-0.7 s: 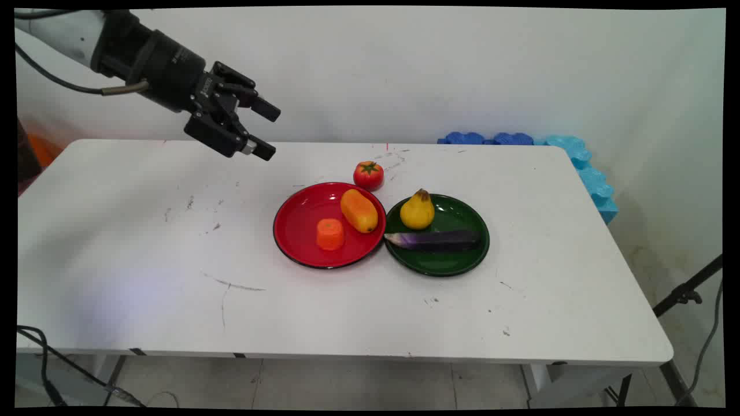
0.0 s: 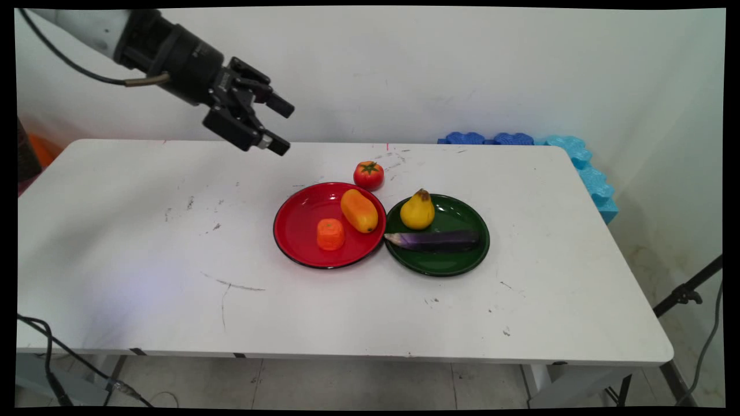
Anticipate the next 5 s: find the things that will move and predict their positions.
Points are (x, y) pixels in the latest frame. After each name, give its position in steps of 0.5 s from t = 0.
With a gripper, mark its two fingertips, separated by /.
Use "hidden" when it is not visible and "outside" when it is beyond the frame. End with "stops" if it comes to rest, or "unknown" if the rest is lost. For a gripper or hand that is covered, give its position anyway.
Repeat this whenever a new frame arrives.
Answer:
purple eggplant: (434, 240) (434, 240) (434, 240) (434, 240) (434, 240) (434, 240) (434, 240) (434, 243) (435, 240) (432, 226) (404, 228)
black robot gripper: (287, 149)/(291, 111) (337, 165)/(336, 127) (381, 187)/(375, 150) (413, 215)/(408, 180) (432, 237)/(428, 203) (445, 254)/(440, 219) (450, 260)/(444, 224) (450, 257)/(445, 232) (449, 249)/(445, 230) (446, 234)/(443, 215) (418, 236)/(416, 216)

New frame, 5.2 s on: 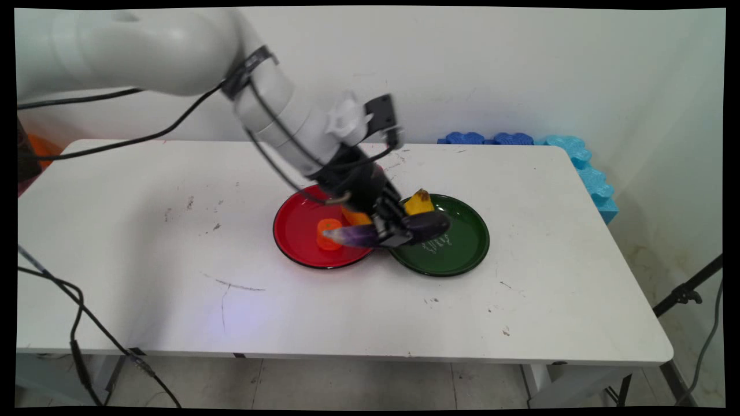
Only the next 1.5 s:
purple eggplant: (388, 232) (380, 259) (371, 286) (363, 311)
black robot gripper: (401, 240)/(400, 221) (391, 268)/(391, 248) (380, 296)/(381, 276) (370, 322)/(372, 302)

